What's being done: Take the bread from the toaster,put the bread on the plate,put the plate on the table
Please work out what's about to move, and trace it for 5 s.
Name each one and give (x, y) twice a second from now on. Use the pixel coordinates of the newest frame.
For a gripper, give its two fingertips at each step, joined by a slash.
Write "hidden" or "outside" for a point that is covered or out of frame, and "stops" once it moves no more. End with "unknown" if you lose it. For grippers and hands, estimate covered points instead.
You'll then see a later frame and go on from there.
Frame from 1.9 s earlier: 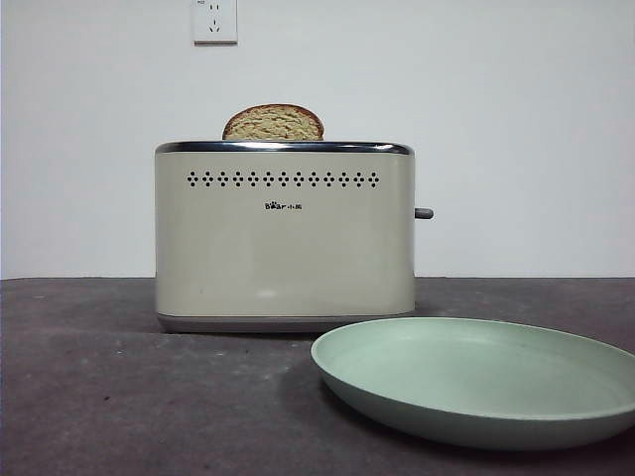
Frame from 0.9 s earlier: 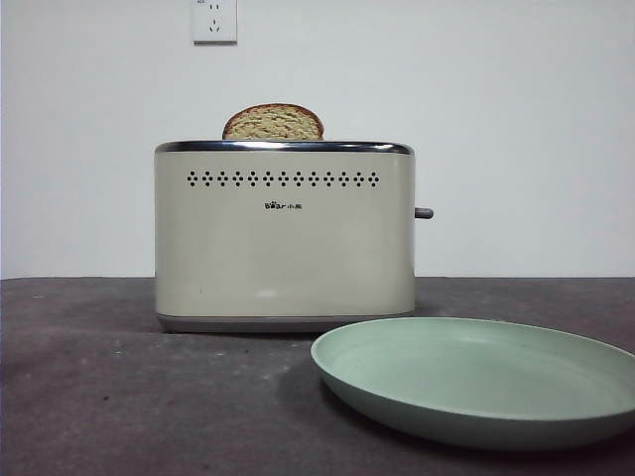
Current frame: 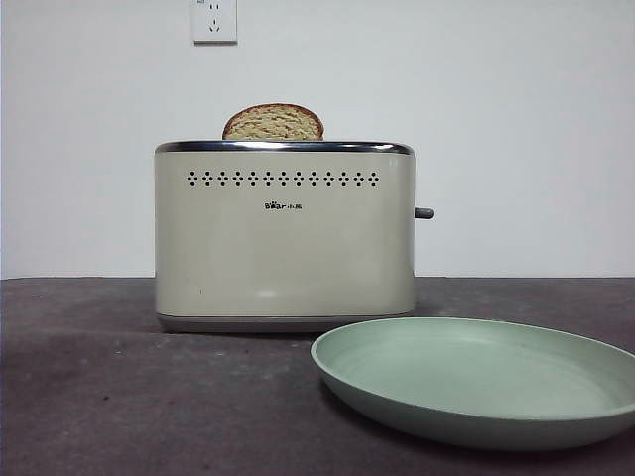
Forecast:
slice of bread: (274, 176) (274, 176) (274, 176) (274, 176) (274, 176) (274, 176) (274, 176) (273, 161) (266, 65) (203, 8) hidden
left gripper: outside outside outside (90, 11)/(59, 34) (207, 7)/(171, 38) (262, 65)/(227, 94) (277, 118)/(246, 133) (267, 110)/(261, 110) (258, 14)/(252, 15) outside outside

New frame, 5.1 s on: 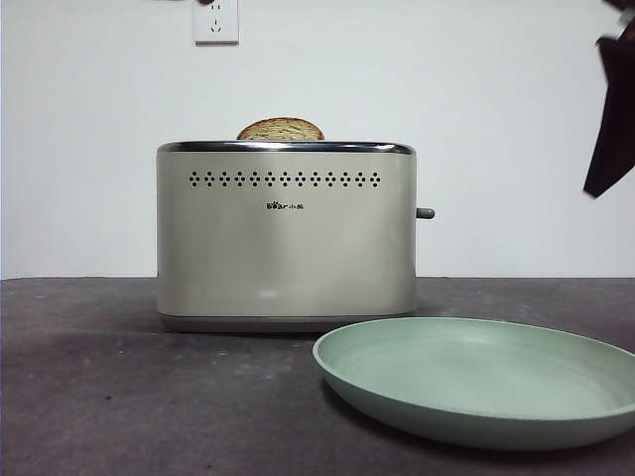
slice of bread: hidden (58, 26) (66, 46) (80, 30) (116, 8) (170, 76) (220, 207) (227, 245) (234, 312) (247, 381) (250, 390)
light green plate: (482, 382) (482, 382) (482, 382) (471, 377) (428, 356) (313, 296) (227, 264) (230, 270) (236, 321) (252, 387) (256, 398)
left gripper: outside outside outside outside outside outside (206, 95)/(194, 119) (216, 84)/(190, 136) outside outside outside
right gripper: (590, 193)/(633, 213) (558, 264)/(628, 286) (554, 342)/(604, 354) (554, 356)/(567, 357) (520, 312)/(533, 312) (432, 248)/(446, 248) (373, 225)/(387, 226) (377, 230)/(390, 230) (378, 268)/(391, 268) (382, 344)/(395, 345) (372, 360)/(410, 367)

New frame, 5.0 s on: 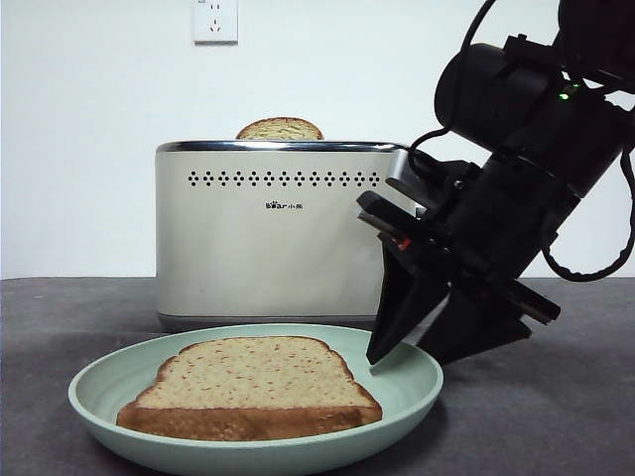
right gripper: (372, 360)/(411, 368) (387, 244)/(430, 266) (386, 41)/(424, 81) (382, 1)/(421, 25) stops

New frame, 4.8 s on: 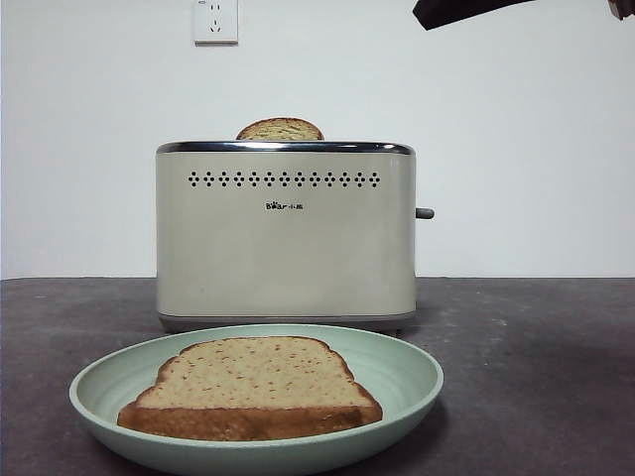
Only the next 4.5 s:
right gripper: (382, 0)/(421, 24) (382, 0)/(421, 24) (407, 0)/(446, 19) (449, 0)/(489, 10) outside outside outside outside outside outside

